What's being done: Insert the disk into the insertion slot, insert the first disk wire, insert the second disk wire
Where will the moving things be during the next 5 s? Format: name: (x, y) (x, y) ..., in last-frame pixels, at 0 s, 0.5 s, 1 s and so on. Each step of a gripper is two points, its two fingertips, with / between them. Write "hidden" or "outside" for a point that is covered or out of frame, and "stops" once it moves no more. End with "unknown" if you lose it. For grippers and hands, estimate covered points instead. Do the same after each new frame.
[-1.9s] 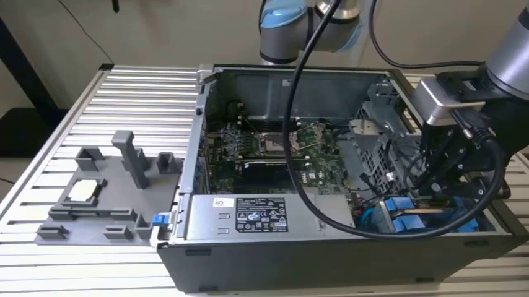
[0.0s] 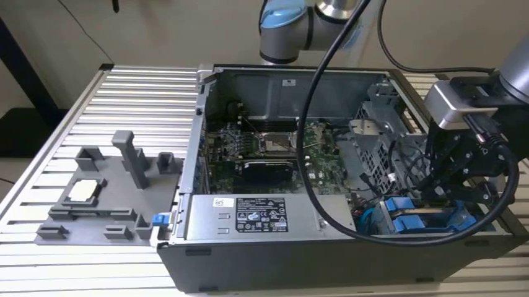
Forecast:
gripper: (425, 189)/(427, 193) (425, 190)/(427, 194) (425, 190)/(427, 194) (425, 191)/(427, 194) (426, 192)/(428, 196) (426, 195)/(428, 199) (424, 196)/(426, 200) (424, 196)/(426, 200) (425, 191)/(429, 200) (427, 189)/(432, 198) (434, 182)/(439, 191)

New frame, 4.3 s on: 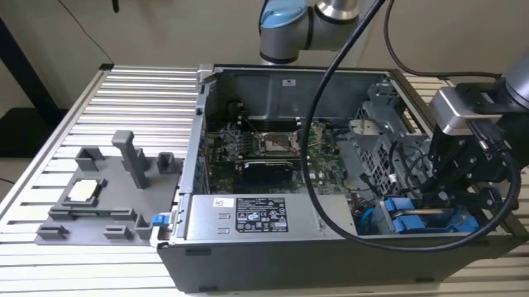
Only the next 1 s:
gripper: (427, 190)/(431, 198) (431, 186)/(435, 194) (438, 177)/(443, 186)

